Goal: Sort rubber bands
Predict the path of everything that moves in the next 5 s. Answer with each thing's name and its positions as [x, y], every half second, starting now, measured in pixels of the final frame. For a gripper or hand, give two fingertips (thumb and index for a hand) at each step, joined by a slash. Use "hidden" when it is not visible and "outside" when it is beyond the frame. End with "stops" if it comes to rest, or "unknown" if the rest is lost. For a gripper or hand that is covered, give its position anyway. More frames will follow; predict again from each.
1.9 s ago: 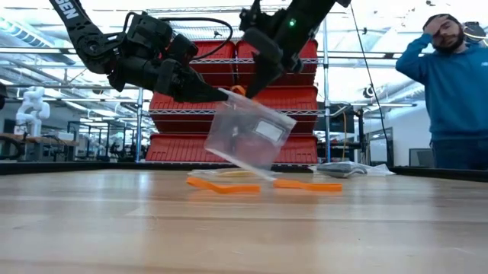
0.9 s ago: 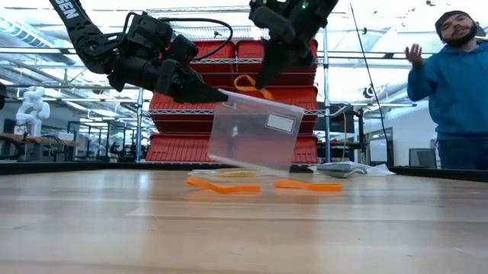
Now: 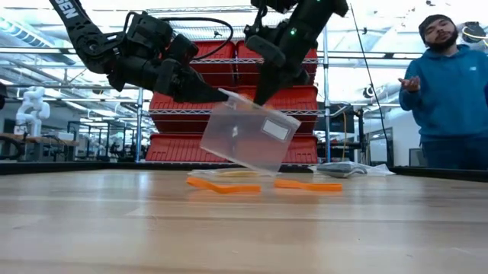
orange rubber band: [254, 104] [258, 139] [259, 137] [260, 137] [260, 137] [260, 138] [255, 140] [254, 142] [258, 142] [258, 143] [255, 148]
orange rubber band: [307, 185] [307, 185] [307, 185] [307, 185] [299, 160] [277, 99] [265, 89] [257, 102] [254, 124] [253, 134] [250, 142]
hand on the left: [417, 78]/[400, 79] [406, 87]/[425, 88] [425, 111]/[435, 117] [430, 135]/[432, 143] [424, 146]/[425, 154] [436, 141]/[434, 149] [446, 144]/[443, 150] [454, 146]/[451, 151] [469, 143]/[466, 148] [482, 144]/[479, 148] [476, 140]/[473, 143]
robot's right gripper: [255, 106]/[255, 106] [249, 97]/[253, 99] [277, 77]/[284, 90] [292, 176]/[303, 173] [303, 192]/[303, 192] [269, 96]/[269, 96] [260, 93]/[260, 93] [251, 104]/[252, 104] [244, 75]/[251, 80] [216, 84]/[229, 100] [202, 183]/[221, 182]

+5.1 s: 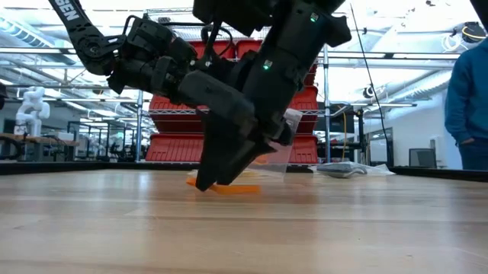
orange rubber band: [223, 186] [226, 145] [252, 92] [261, 93] [259, 104] [259, 104] [261, 103] [259, 97] [252, 79] stops
robot's left gripper: [224, 101]/[224, 101] [224, 101]/[224, 101] [225, 99]/[225, 99] [225, 99]/[225, 99] [225, 98]/[224, 98] [224, 99]/[224, 99] [224, 99]/[224, 99] [224, 100]/[224, 100] [224, 100]/[224, 100] [224, 100]/[224, 100] [225, 91]/[225, 91]
robot's right gripper: [203, 186]/[222, 185] [215, 173]/[215, 173] [247, 65]/[247, 65] [254, 90]/[254, 90] [251, 104]/[251, 104] [252, 103]/[252, 103] [254, 100]/[254, 100] [253, 83]/[253, 83] [246, 69]/[246, 69] [244, 71]/[244, 71] [244, 72]/[244, 72]

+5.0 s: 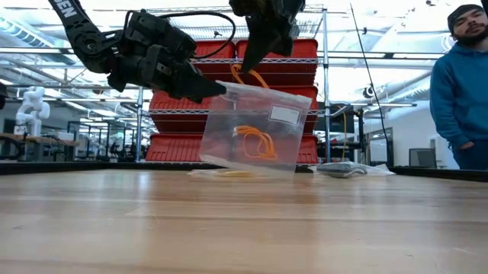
clear zip bag with white label: [255, 129] [255, 129] [255, 129] [255, 129] [254, 128] [243, 145] [227, 170] [219, 178] [225, 178] [244, 177] [245, 177]
orange rubber band: [258, 145] [258, 146] [258, 146] [258, 145] [257, 144] [246, 156] [230, 174] [225, 180] [229, 179] [242, 178] [244, 179]
orange rubber band: [255, 140] [255, 141] [255, 141] [255, 140] [254, 139] [243, 152] [227, 173] [222, 180] [227, 179] [240, 178] [244, 179]
orange rubber band: [250, 78] [249, 74] [254, 77] [259, 82] [265, 88] [254, 120] [234, 165] [227, 180] [230, 179] [239, 178] [245, 179]
robot's left gripper: [225, 91]/[225, 91] [225, 92]/[225, 92] [225, 92]/[225, 92] [225, 91]/[225, 91] [226, 86]/[226, 86] [226, 86]/[226, 86] [228, 86]/[225, 84] [220, 92]/[216, 90] [188, 146]/[188, 146] [187, 162]/[187, 162] [187, 186]/[187, 186]
robot's right gripper: [244, 72]/[244, 72] [243, 65]/[243, 65] [247, 65]/[247, 65] [259, 79]/[259, 79] [262, 94]/[262, 94] [244, 84]/[245, 86] [238, 69]/[244, 78] [258, 97]/[259, 98] [253, 174]/[253, 174] [318, 154]/[318, 154] [298, 136]/[298, 136]

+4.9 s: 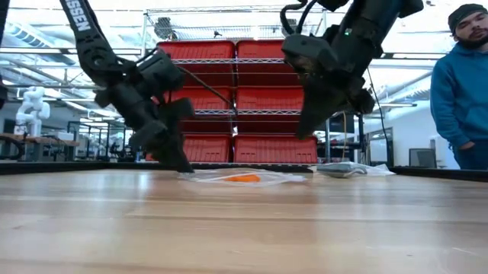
clear zip bag with white label: [244, 177] [249, 177] [249, 177] [252, 177] [252, 177] [255, 172] [267, 149] [268, 144] [269, 139] [279, 143] [292, 149]
orange rubber band: [244, 179] [246, 180] [246, 180] [246, 180] [246, 180] [247, 176] [253, 162] [254, 160] [254, 159] [266, 164] [280, 171]
orange rubber band: [242, 179] [247, 180] [247, 180] [247, 180] [247, 180] [249, 175] [256, 158] [257, 156] [258, 155] [270, 160] [285, 168]
orange rubber band: [241, 179] [258, 180] [258, 180] [258, 180] [258, 180] [260, 174] [270, 149] [268, 147] [267, 145] [278, 153] [293, 164]
robot's left gripper: [191, 178]/[191, 178] [192, 161]/[192, 161] [212, 139]/[212, 139] [218, 117]/[218, 117] [217, 116]/[216, 112] [219, 118]/[218, 114] [228, 108]/[226, 102] [242, 102]/[239, 94] [245, 98]/[244, 97] stops
robot's right gripper: [301, 136]/[301, 136] [323, 138]/[323, 138] [303, 173]/[321, 180] [294, 174]/[295, 175] [282, 161]/[292, 165] [273, 172]/[276, 173] [266, 108]/[266, 108] [267, 101]/[267, 101] [264, 98]/[264, 98] [250, 77]/[254, 82] [251, 92]/[253, 94]

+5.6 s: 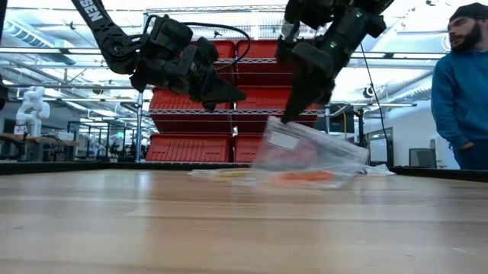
clear zip bag with white label: [307, 155] [286, 143] [281, 142] [282, 142] [278, 145] [273, 149] [266, 156] [260, 170] [269, 177] [288, 179] [297, 179]
orange rubber band: [297, 179] [271, 172] [268, 170] [270, 170] [265, 170] [260, 172] [254, 177] [254, 178] [266, 180] [287, 182] [296, 182]
orange rubber band: [303, 177] [276, 167] [273, 166] [274, 166] [269, 166] [264, 169] [257, 177] [256, 178] [268, 180] [289, 182] [298, 182]
orange rubber band: [310, 177] [291, 168] [288, 167] [289, 167] [283, 167] [276, 170] [270, 177] [265, 178] [275, 180] [295, 182] [303, 182]
clear bag of yellow rubber bands: [233, 174] [233, 174] [233, 174] [233, 174] [233, 174] [233, 174] [233, 174] [233, 174] [221, 174] [199, 174] [179, 175]
robot's left gripper: [246, 97]/[246, 97] [248, 96]/[245, 91] [260, 98]/[257, 88] [261, 99]/[261, 99] [261, 103]/[261, 103] [259, 105]/[259, 105] [251, 122]/[251, 121] [241, 128]/[243, 124] [222, 176]/[222, 175] [165, 161]/[165, 161] [197, 178]/[197, 178]
robot's right gripper: [279, 118]/[279, 118] [270, 101]/[270, 101] [267, 97]/[267, 97] [268, 98]/[268, 98] [291, 113]/[291, 113] [338, 130]/[338, 130] [346, 133]/[346, 133] [287, 179]/[287, 179] [338, 174]/[338, 174] [324, 123]/[324, 123] [304, 178]/[304, 178]

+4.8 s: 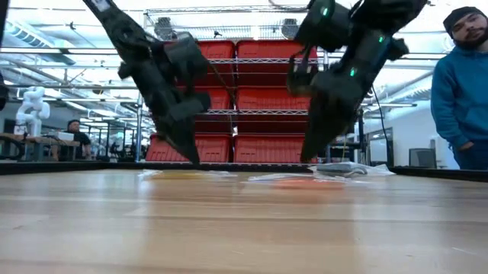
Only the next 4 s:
clear zip bag with white label: [299, 180] [293, 179] [287, 178] stops
orange rubber band: [299, 183] [291, 182] [282, 181] [278, 180] stops
orange rubber band: [301, 183] [293, 182] [285, 181] [280, 180] stops
orange rubber band: [307, 183] [298, 182] [290, 181] [285, 180] stops
clear bag of yellow rubber bands: [187, 174] [168, 175] [149, 175] [137, 176] stops
clear bag of black rubber bands: [349, 170] [349, 170] [349, 170] [361, 170] [389, 170] [404, 174] stops
hand on the left: [474, 142]/[470, 146] [474, 142]/[470, 146] [474, 142]/[470, 146] [476, 143]/[473, 146] [484, 143]/[480, 147] outside outside outside outside
robot's left gripper: [196, 156]/[196, 156] [171, 181]/[171, 181] [160, 170]/[160, 170] [182, 173]/[182, 173] [185, 161]/[185, 161] [192, 132]/[192, 132] [196, 96]/[196, 96] [155, 71]/[155, 71] [136, 69]/[136, 69]
robot's right gripper: [303, 155]/[303, 155] [294, 180]/[294, 180] [282, 136]/[282, 136] [341, 170]/[341, 170] [381, 176]/[381, 176] [394, 172]/[394, 172] [367, 116]/[366, 116] [367, 63]/[367, 63] [371, 61]/[371, 61]

